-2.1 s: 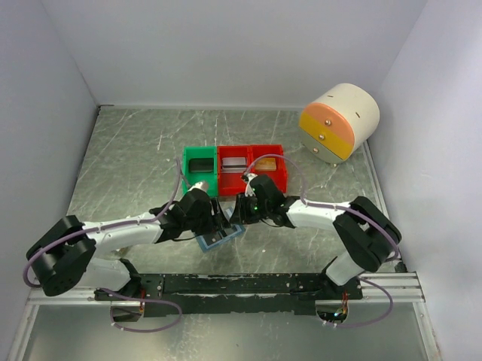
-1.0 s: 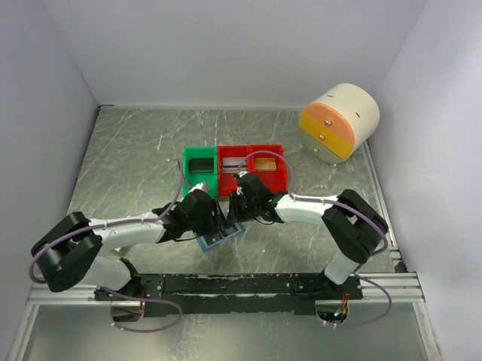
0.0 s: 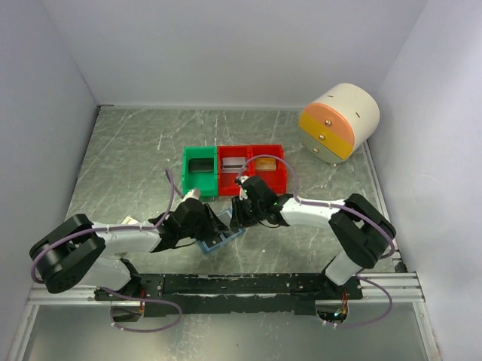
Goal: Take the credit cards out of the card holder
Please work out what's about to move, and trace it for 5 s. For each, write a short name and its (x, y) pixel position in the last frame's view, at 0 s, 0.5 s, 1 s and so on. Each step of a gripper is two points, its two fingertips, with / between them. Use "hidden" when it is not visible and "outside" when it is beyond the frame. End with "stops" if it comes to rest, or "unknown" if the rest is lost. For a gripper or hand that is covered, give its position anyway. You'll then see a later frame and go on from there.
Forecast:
robot's left gripper: (219, 232)/(228, 228) (218, 233)/(226, 228) (218, 232)/(226, 228) (220, 232)/(220, 232) (217, 233)/(217, 233) (217, 233)/(217, 233) (223, 231)/(223, 231) (222, 232)/(224, 232) (222, 233)/(222, 233) (215, 234)/(216, 234) (215, 235)/(216, 234)

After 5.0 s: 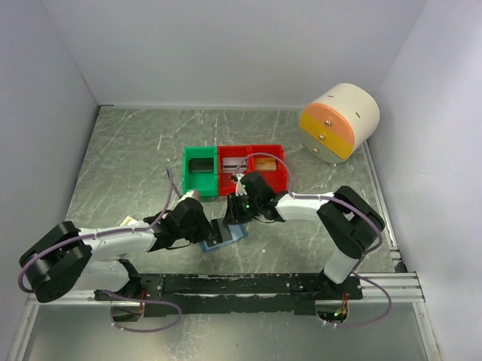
black credit card: (221, 229) (221, 229) (219, 230) (215, 231) (216, 231) (212, 225) (199, 210) (204, 200) (215, 204) (217, 207) (218, 208)
robot's left gripper: (215, 235)/(217, 234) (219, 232)/(223, 230) (215, 232)/(216, 232) (212, 235)/(214, 234) (213, 233)/(217, 231) (215, 231)/(215, 231) (200, 213)/(200, 213) (202, 202)/(202, 202) (213, 207)/(213, 207) (215, 211)/(215, 211) (215, 211)/(215, 211)
robot's right gripper: (224, 223)/(228, 222) (224, 223)/(228, 221) (224, 223)/(228, 221) (224, 224)/(228, 223) (219, 227)/(224, 225) (220, 226)/(224, 225) (230, 208)/(239, 206) (246, 201)/(259, 199) (220, 212)/(225, 206) (218, 206)/(218, 204) (217, 206)/(217, 206)

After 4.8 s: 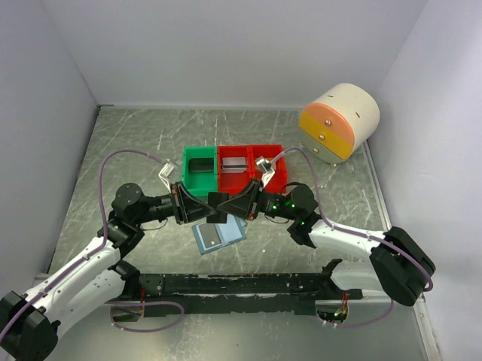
black credit card: (218, 208) (219, 208) (220, 209) (226, 200) (219, 201) hidden hidden hidden hidden hidden hidden
robot's left gripper: (215, 211)/(215, 211) (215, 212)/(215, 212) (213, 211)/(214, 214) (178, 185)/(197, 189) (124, 184)/(151, 177) (107, 190)/(131, 177) (99, 190)/(123, 175) stops
robot's right gripper: (217, 206)/(217, 205) (217, 207)/(217, 206) (219, 207)/(219, 207) (227, 198)/(227, 198) (218, 199)/(219, 199) (205, 178)/(206, 177) (196, 177)/(196, 177) (200, 162)/(200, 162) stops

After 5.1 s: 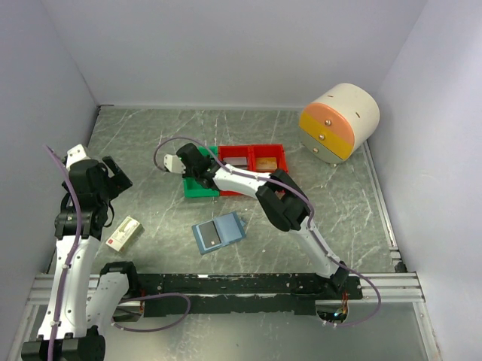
robot's left gripper: (98, 191)/(122, 176) (98, 191)/(123, 176) (100, 191)/(124, 176) (100, 191)/(125, 176) (102, 191)/(127, 177) (106, 192)/(130, 179) (131, 194)/(152, 182) (186, 216)/(201, 212) (192, 236)/(204, 234) (200, 238)/(209, 237) (206, 238)/(209, 238)
robot's right gripper: (202, 162)/(202, 160) (202, 166)/(204, 158) (203, 169)/(204, 159) (201, 166)/(203, 154) (203, 147)/(219, 133) (226, 191)/(245, 187) (231, 206)/(250, 203) (220, 211)/(233, 210) (213, 228)/(219, 227) (214, 226)/(218, 225) (216, 229)/(220, 229)

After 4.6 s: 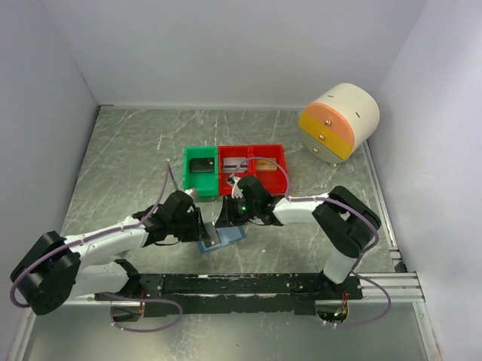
black credit card with chip: (210, 235) (213, 233) (212, 232) (213, 232) (216, 232) (218, 232) (220, 232) (221, 232) stops
robot's left gripper: (202, 239)/(209, 238) (206, 238)/(209, 238) (204, 237)/(207, 237) (204, 237)/(207, 237) (204, 237)/(207, 237) (203, 237)/(206, 237) (205, 232)/(212, 232) (212, 234)/(215, 234) stops
robot's right gripper: (215, 226)/(219, 225) (217, 229)/(220, 229) (218, 229)/(221, 229) (218, 229)/(219, 229) (222, 229)/(223, 229) stops

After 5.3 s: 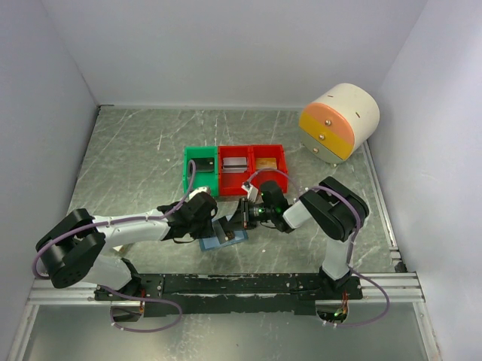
black credit card with chip: (224, 229) (224, 229) (225, 229) (227, 226) (234, 215) (238, 212) (233, 215) (224, 219) hidden (200, 195) hidden
robot's left gripper: (213, 234)/(214, 234) (213, 234)/(214, 234) (213, 234)/(214, 234) (212, 234)/(214, 234) (206, 233)/(211, 233) (186, 220)/(210, 217) (131, 188)/(156, 178) (121, 189)/(147, 179) (115, 188)/(141, 177) (111, 189)/(137, 177) (110, 190)/(136, 177)
robot's right gripper: (224, 229)/(225, 229) (224, 228)/(226, 229) (223, 228)/(225, 229) (227, 225)/(227, 225) (234, 212)/(235, 212) (240, 210)/(241, 210) (231, 216)/(232, 216) (222, 215)/(222, 215) (201, 186)/(202, 185) (202, 164)/(203, 164) (198, 164)/(199, 164)

